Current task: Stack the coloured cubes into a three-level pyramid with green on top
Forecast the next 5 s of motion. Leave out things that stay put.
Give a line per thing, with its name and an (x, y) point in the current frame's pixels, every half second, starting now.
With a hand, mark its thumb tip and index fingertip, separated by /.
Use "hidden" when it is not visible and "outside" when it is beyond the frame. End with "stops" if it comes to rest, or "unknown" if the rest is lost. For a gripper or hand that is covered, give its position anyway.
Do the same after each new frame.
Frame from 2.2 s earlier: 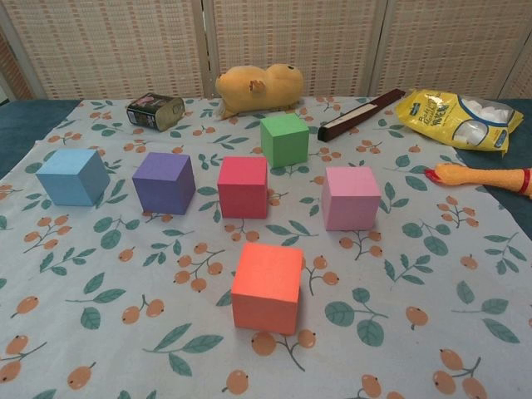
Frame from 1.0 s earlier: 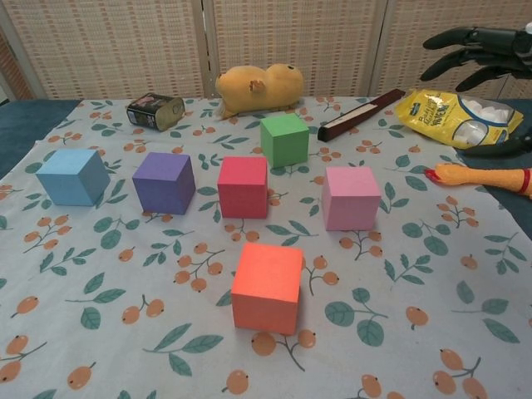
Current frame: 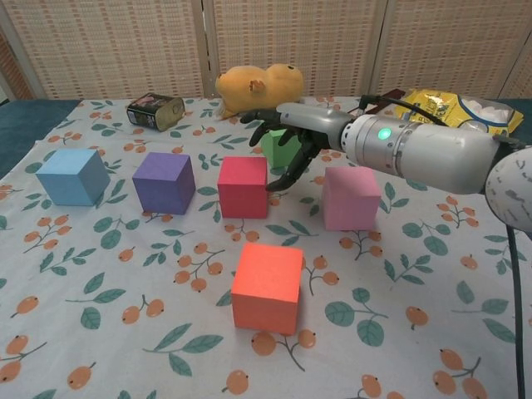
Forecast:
red cube: (244, 187) (244, 187) (235, 185) (226, 184) stops
purple cube: (165, 183) (165, 183) (165, 183) (165, 183) (165, 183) (165, 183) (165, 183) (165, 183) (165, 183) (171, 185) (179, 184)
left robot hand: outside outside outside outside outside (102, 151)/(149, 91) (126, 166)/(173, 114) (146, 183)/(189, 139) (154, 192)/(189, 152) (162, 192)/(186, 156) (172, 190)/(196, 155)
right robot hand: (267, 188)/(241, 121) (257, 195)/(236, 136) (244, 195)/(227, 150) (236, 195)/(219, 141) (246, 181)/(225, 111) (395, 137)/(360, 38) (514, 117)/(495, 7) outside outside outside outside

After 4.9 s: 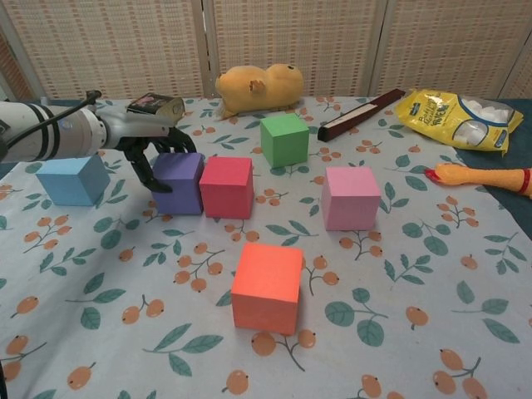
red cube: (227, 187) (229, 187) (233, 188) (235, 188) (238, 189) (239, 189) stops
purple cube: (178, 183) (184, 186) (188, 187) (191, 187) (194, 187) stops
left robot hand: (170, 190)/(194, 154) (177, 192)/(202, 156) (182, 193)/(207, 157) (185, 194)/(211, 157) (187, 194)/(219, 156) (187, 195)/(219, 156) (189, 196)/(222, 157) (190, 197)/(223, 157) (192, 198)/(225, 158) (190, 200)/(226, 157) (180, 186)/(216, 140)

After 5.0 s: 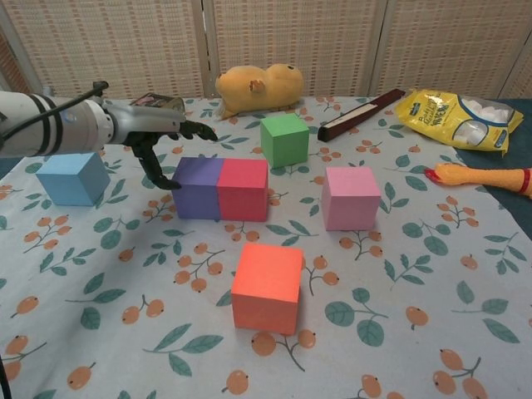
pink cube: (351, 198) (351, 198) (351, 198) (349, 196) (344, 192) (314, 185) (297, 187) (291, 190) (289, 189) (288, 190) (285, 190)
left robot hand: (180, 186)/(216, 140) (108, 139)/(143, 79) (80, 139)/(120, 72) (78, 137)/(118, 69) (77, 131)/(115, 60) (73, 128)/(113, 54) (71, 132)/(111, 57) (71, 134)/(113, 59) (73, 138)/(115, 63) (73, 140)/(116, 66) (74, 141)/(116, 67)
right robot hand: outside (465, 186)/(425, 106) (376, 205)/(346, 151) (363, 211)/(336, 158) (354, 208)/(336, 159) (323, 202)/(305, 153) (305, 203)/(290, 156) (299, 205)/(284, 158) (298, 205)/(282, 158) (296, 205)/(280, 159) (293, 206)/(278, 159)

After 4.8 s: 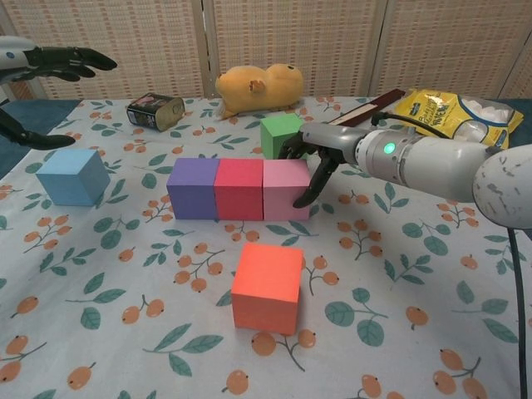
red cube: (239, 190) (236, 190) (234, 190) (233, 190) (232, 190) stops
purple cube: (194, 189) (190, 190) (189, 190) (187, 190) stops
pink cube: (287, 190) (283, 190) (281, 191) (279, 192) (278, 192) stops
left robot hand: (74, 140)/(116, 67) (75, 141)/(116, 67) (77, 144)/(118, 70) (77, 146)/(119, 72) (77, 146)/(119, 72) (75, 151)/(118, 78) (74, 156)/(118, 84) (72, 156)/(116, 84) (57, 170)/(93, 106) (65, 182)/(94, 131) (66, 190)/(97, 145)
right robot hand: (294, 205)/(279, 159) (290, 206)/(275, 160) (288, 207)/(273, 160) (286, 210)/(266, 154) (291, 205)/(268, 141) (322, 198)/(296, 132) (337, 203)/(310, 139) (312, 214)/(288, 151) (371, 151)/(341, 77) (478, 121)/(439, 26) (495, 134)/(456, 41)

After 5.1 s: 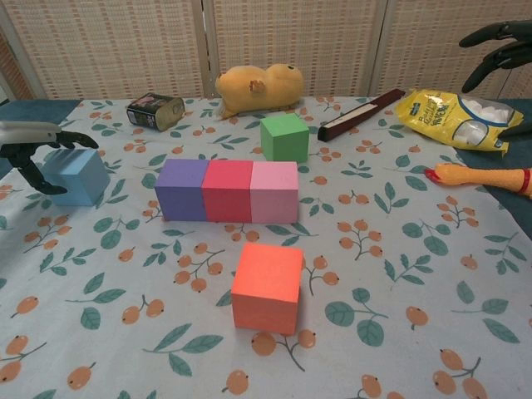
light blue cube: (74, 177) (79, 162) (155, 105) (196, 124) (194, 156) (195, 156) (195, 156) (197, 155) (197, 145) (188, 142) (203, 145)
left robot hand: (66, 191)/(97, 147) (69, 169)/(86, 135) (138, 113)/(162, 68) (184, 131)/(212, 90) (183, 155)/(214, 117) (182, 148)/(222, 98) (175, 155)/(223, 115) (188, 161)/(226, 127) (190, 149)/(220, 113) (185, 145)/(211, 111) (203, 150)/(227, 113)
right robot hand: (499, 136)/(460, 44) (515, 133)/(476, 41) (530, 126)/(510, 33) outside outside outside outside outside outside outside outside

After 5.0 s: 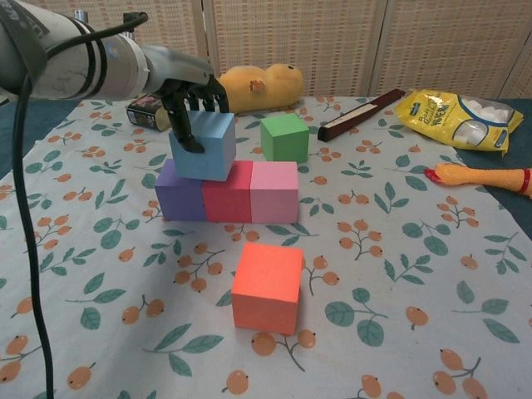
left robot hand: (203, 150)/(227, 113) (198, 155)/(221, 118) (200, 156)/(222, 119) (200, 158)/(221, 121) (200, 159)/(220, 121) (199, 158)/(219, 121) (199, 160)/(221, 121) (199, 162)/(224, 121) (197, 157)/(224, 106) (106, 125)/(124, 67) (75, 221)/(116, 182)

